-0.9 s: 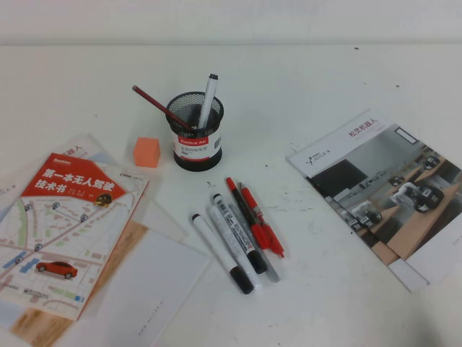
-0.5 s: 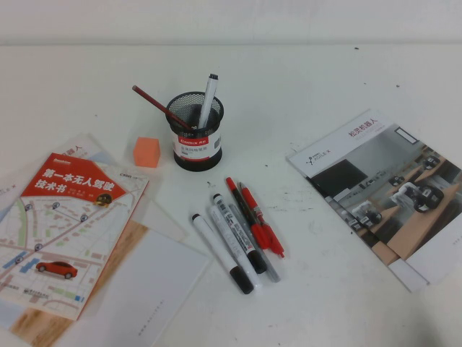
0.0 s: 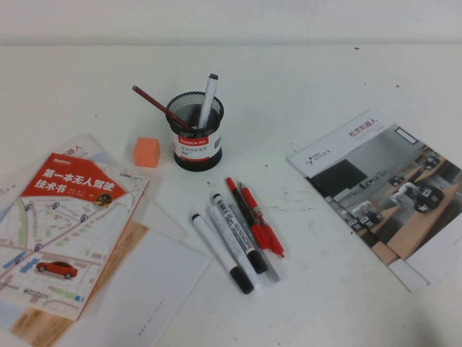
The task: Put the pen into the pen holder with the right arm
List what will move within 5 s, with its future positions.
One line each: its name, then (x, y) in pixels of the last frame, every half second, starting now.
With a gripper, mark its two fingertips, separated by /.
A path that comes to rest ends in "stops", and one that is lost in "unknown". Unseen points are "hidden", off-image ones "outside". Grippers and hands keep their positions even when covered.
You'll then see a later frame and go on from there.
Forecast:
red ballpoint pen: (262, 220) (262, 220) (262, 220) (262, 220) (262, 220) (262, 220) (262, 220) (262, 220) (263, 220) (271, 217) (239, 158)
robot's right gripper: outside outside outside outside outside (358, 229)/(358, 229) (297, 230)/(311, 223) (265, 218)/(278, 209) (259, 219)/(272, 210) (261, 215)/(266, 212) (225, 161)/(231, 158)

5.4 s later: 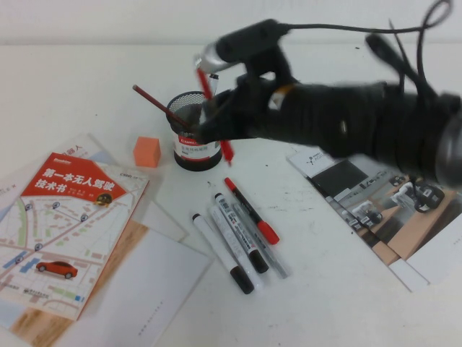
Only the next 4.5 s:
red ballpoint pen: (214, 111) (195, 72) (196, 93) (199, 108) stops
dark red pencil: (170, 114) (170, 114) (171, 102) (171, 106) stops
robot's right gripper: (207, 110)/(214, 107) (190, 54)/(196, 52) (187, 78)/(199, 74) (191, 41)/(194, 41) (304, 71)/(305, 71) (451, 193)/(451, 193) outside outside outside outside

